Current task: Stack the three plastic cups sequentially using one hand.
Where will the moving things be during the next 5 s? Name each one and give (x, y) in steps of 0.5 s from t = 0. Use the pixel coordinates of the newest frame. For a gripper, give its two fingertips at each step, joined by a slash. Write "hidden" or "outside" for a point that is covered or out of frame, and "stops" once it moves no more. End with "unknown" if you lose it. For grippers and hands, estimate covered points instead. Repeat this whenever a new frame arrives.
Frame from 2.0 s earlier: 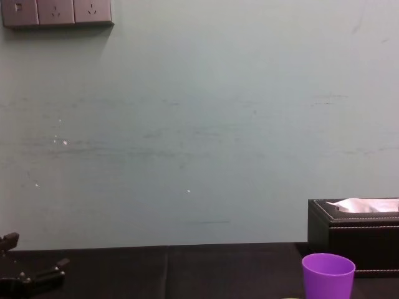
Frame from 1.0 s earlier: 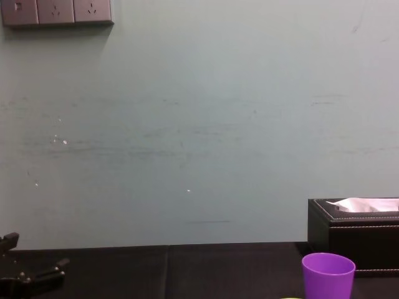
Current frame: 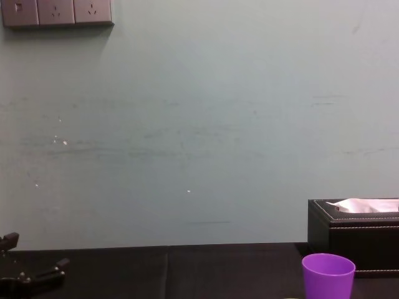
blue plastic cup: hidden (389, 297) (386, 256) (371, 225) (350, 219) (336, 219) (334, 229) (331, 237) (329, 241) (330, 271) (330, 278)
right gripper: outside outside (357, 232)/(388, 221) (344, 228)/(375, 217) (323, 221)/(352, 210) (309, 220)/(339, 210) (308, 230)/(337, 219) (304, 239)/(333, 227) (302, 244)/(331, 232) (299, 245)/(340, 230) (304, 229)/(349, 213)

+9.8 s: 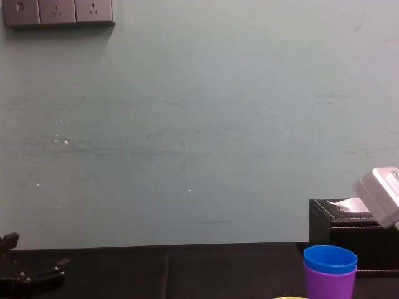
yellow-green plastic cup: (292, 298) (293, 293) (304, 261) (315, 229) (330, 214) (331, 220) (331, 225) (332, 232) (331, 249) (330, 267) (330, 270)
right gripper: outside outside outside (284, 232)/(316, 221) (300, 214)/(330, 204) (302, 222)/(332, 211) (302, 227)/(332, 216) (303, 231)/(334, 220) (301, 235)/(339, 222) (300, 239)/(343, 224) (313, 242)/(357, 227)

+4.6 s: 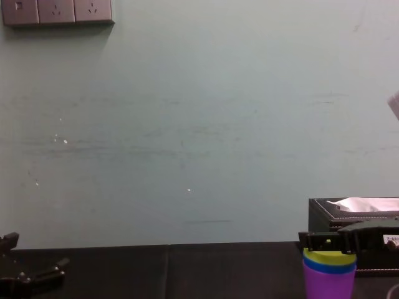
right gripper: (300, 240)/(344, 225) (316, 243)/(361, 227) (331, 246)/(377, 229) (347, 249)/(394, 232) (369, 280)/(398, 261) (377, 291)/(398, 271) stops

